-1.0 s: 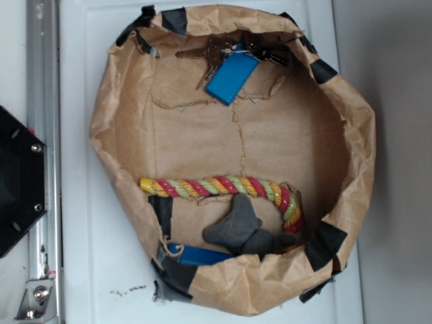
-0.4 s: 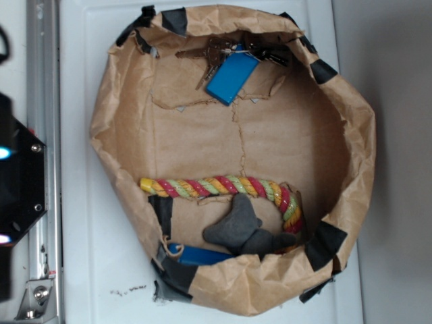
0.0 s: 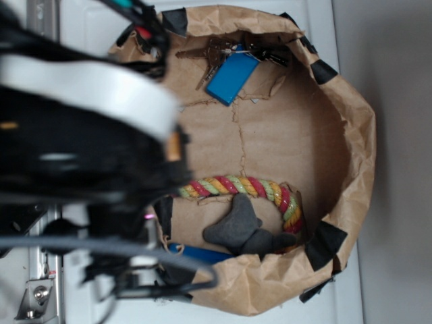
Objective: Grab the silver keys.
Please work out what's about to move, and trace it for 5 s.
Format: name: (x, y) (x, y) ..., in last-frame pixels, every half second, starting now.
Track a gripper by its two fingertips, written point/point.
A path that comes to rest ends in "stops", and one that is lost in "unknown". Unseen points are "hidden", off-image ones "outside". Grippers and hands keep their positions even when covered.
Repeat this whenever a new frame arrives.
robot's right gripper: (143, 144)/(148, 233) (211, 133)/(218, 212) (212, 133)/(219, 212) (244, 109)/(261, 179) (250, 84)/(270, 145) (243, 75)/(264, 132) (243, 43)/(267, 103) (243, 40)/(268, 99) (243, 39)/(268, 99) (223, 61)/(232, 122) (228, 56)/(241, 115)

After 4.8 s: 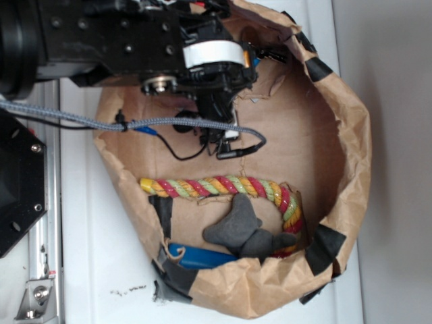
robot's right gripper: (219, 62)/(230, 122) (239, 39)/(255, 98) (241, 31)/(256, 91) (239, 20)/(252, 80) (237, 19)/(247, 76) (237, 33)/(244, 64) (239, 42)/(242, 58) (229, 39)/(233, 55) (190, 64)/(195, 85) (214, 74)/(221, 97) (227, 93)/(233, 114)

